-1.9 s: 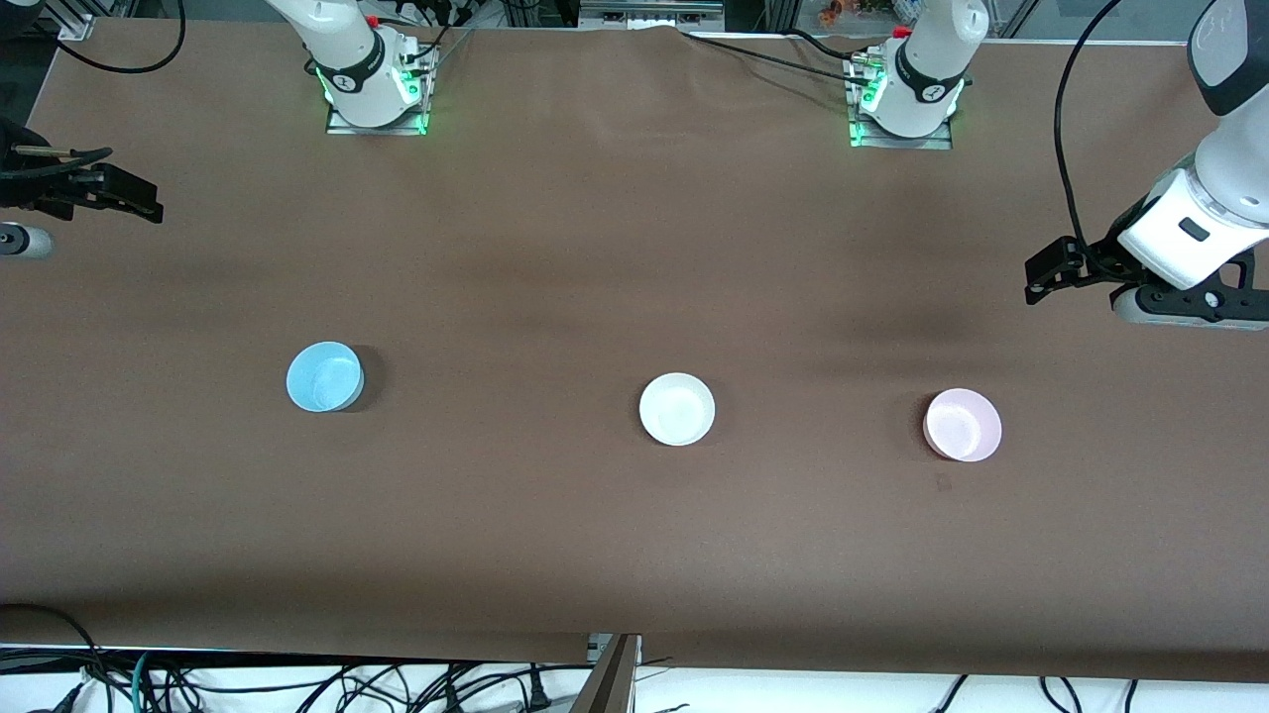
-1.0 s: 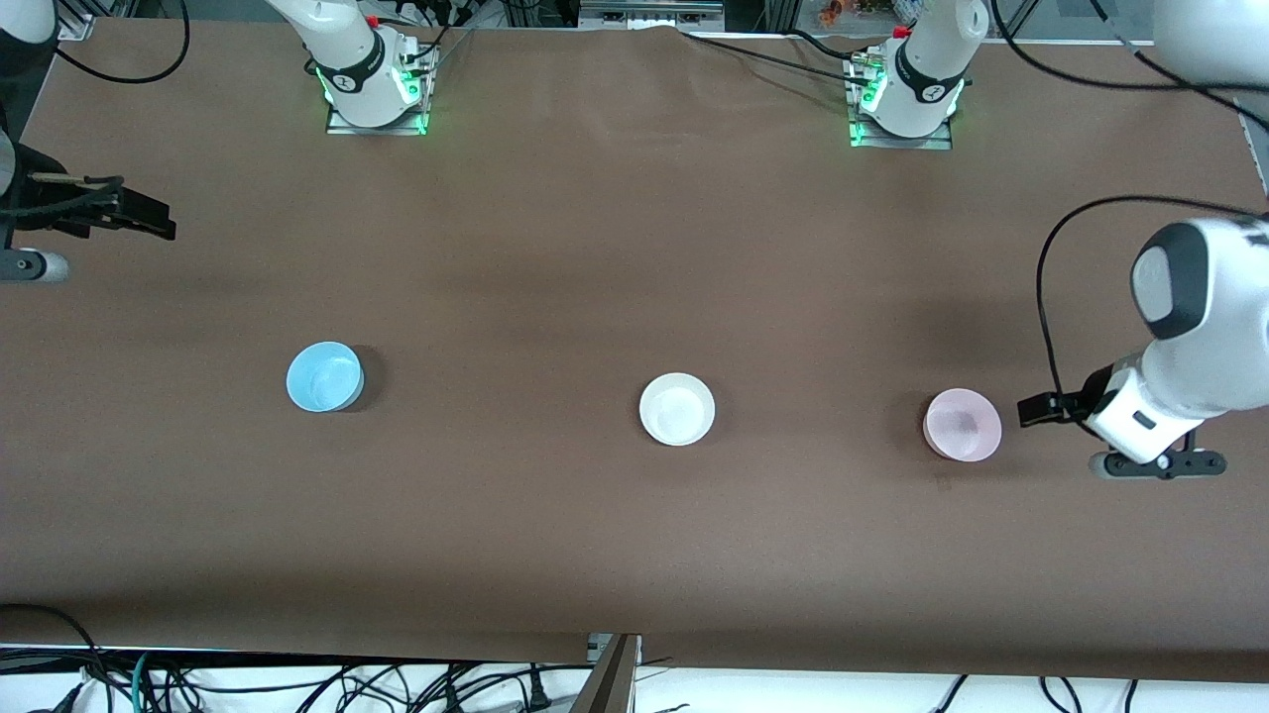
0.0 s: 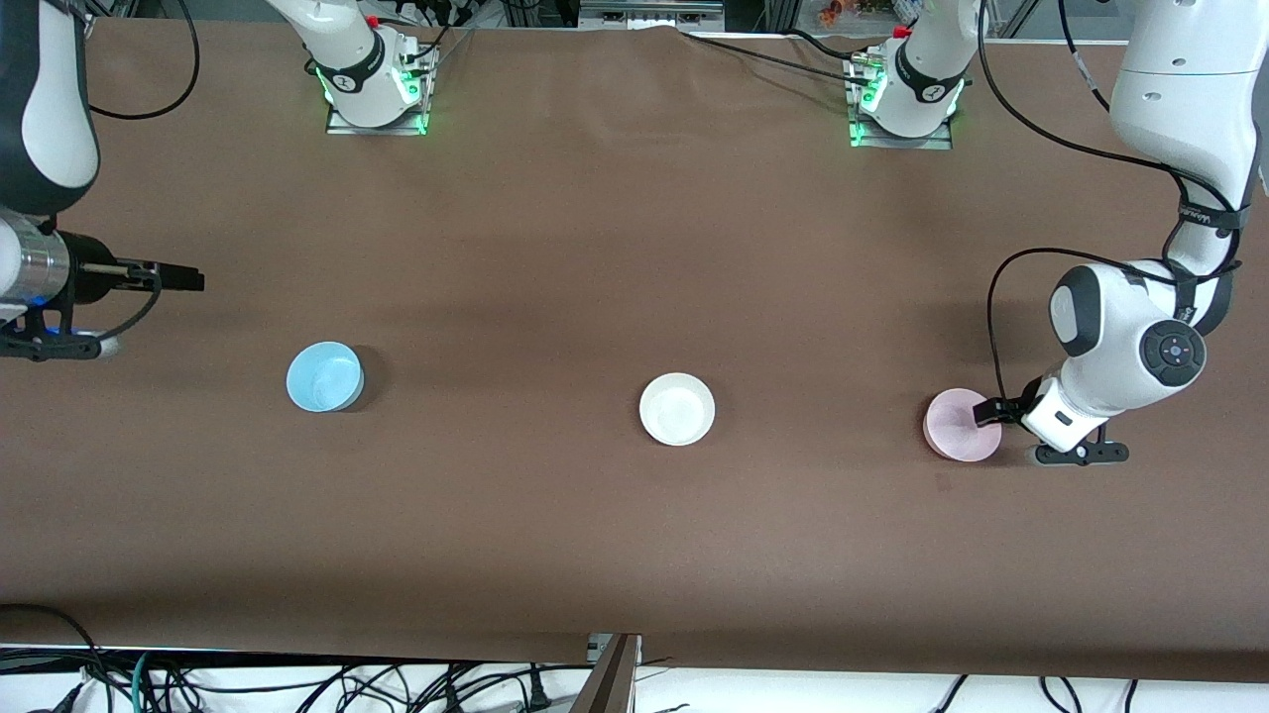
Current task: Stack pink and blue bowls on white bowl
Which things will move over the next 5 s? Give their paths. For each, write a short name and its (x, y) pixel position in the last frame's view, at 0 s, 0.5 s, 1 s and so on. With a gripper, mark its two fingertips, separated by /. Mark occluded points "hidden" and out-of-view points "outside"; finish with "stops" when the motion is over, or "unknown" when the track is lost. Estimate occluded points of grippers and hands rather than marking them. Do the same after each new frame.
pink bowl: (962, 424) (962, 424) (962, 424) (960, 420) (957, 415) (938, 419) (878, 417) (767, 393) (699, 375) (679, 384) (677, 396)
robot's left gripper: (978, 422)/(1030, 421) (979, 421)/(1015, 420) (978, 419)/(1005, 418) (981, 417)/(993, 416) (986, 415)/(988, 415) (975, 420)/(977, 420) (908, 415)/(909, 415) (797, 382)/(799, 382) (723, 364)/(725, 363) (706, 370)/(708, 370) (699, 378)/(700, 378)
robot's right gripper: (129, 279)/(197, 282) (175, 328)/(236, 330) (204, 346)/(261, 347) (223, 360)/(276, 363) (251, 374)/(300, 378) (256, 372)/(301, 375) (263, 370)/(305, 374) (273, 371)/(304, 374) (284, 372)/(299, 373) stops

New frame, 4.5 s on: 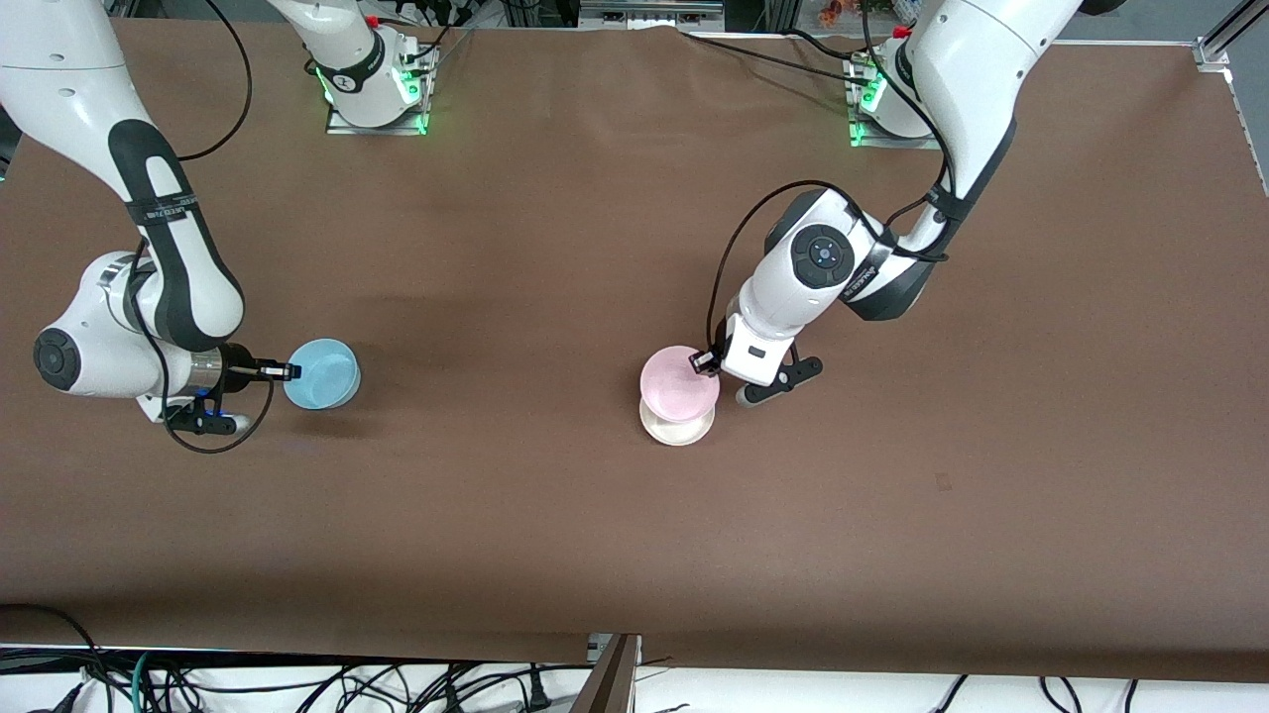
pink bowl: (678, 384) (677, 396) (676, 408) stops
blue bowl: (321, 374) (330, 367) (341, 360) (402, 357) (466, 362) (533, 369) (599, 376) (633, 373) (665, 369) (670, 380) (671, 389)
robot's left gripper: (706, 371)/(708, 370) (698, 379)/(700, 378) (702, 393)/(703, 393) (700, 395)/(701, 394) (690, 403)/(706, 395) (717, 409)/(736, 398) (788, 367)/(814, 352) (901, 342)/(939, 331) (974, 305)/(1016, 304) (979, 295)/(1019, 296) (1003, 282)/(1045, 284)
robot's right gripper: (294, 372)/(295, 372) (294, 368)/(295, 368) (309, 363)/(310, 363) (372, 355)/(373, 355) (441, 350)/(443, 351) (512, 359)/(513, 360) (572, 363)/(573, 364) (611, 364)/(612, 364) (636, 359)/(637, 359) (641, 373)/(642, 373) (642, 379)/(643, 380)

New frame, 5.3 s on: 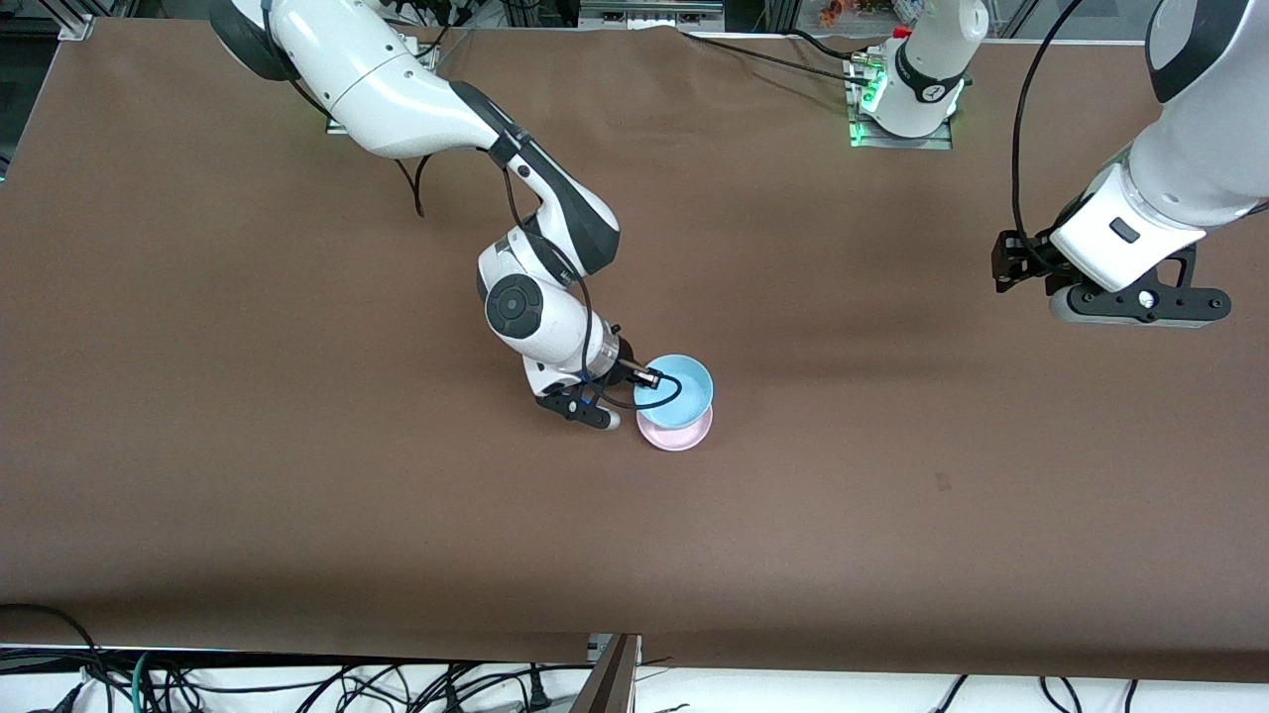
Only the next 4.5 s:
robot's left gripper: (999, 284)/(1044, 287) (996, 284)/(1046, 287) (995, 284)/(1047, 287) (991, 284)/(1047, 287) (985, 296)/(1055, 300) (983, 309)/(1062, 307) (981, 319)/(1059, 312) (976, 321)/(1054, 315) (967, 337)/(1044, 333) (967, 338)/(1043, 334)
robot's right gripper: (644, 383)/(645, 383) (641, 390)/(642, 391) (643, 392)/(644, 393) (644, 393)/(646, 393) (639, 393)/(647, 396) (603, 383)/(644, 399) (429, 366)/(491, 365) (253, 327)/(322, 318) (116, 260)/(202, 259) (105, 223)/(190, 225)

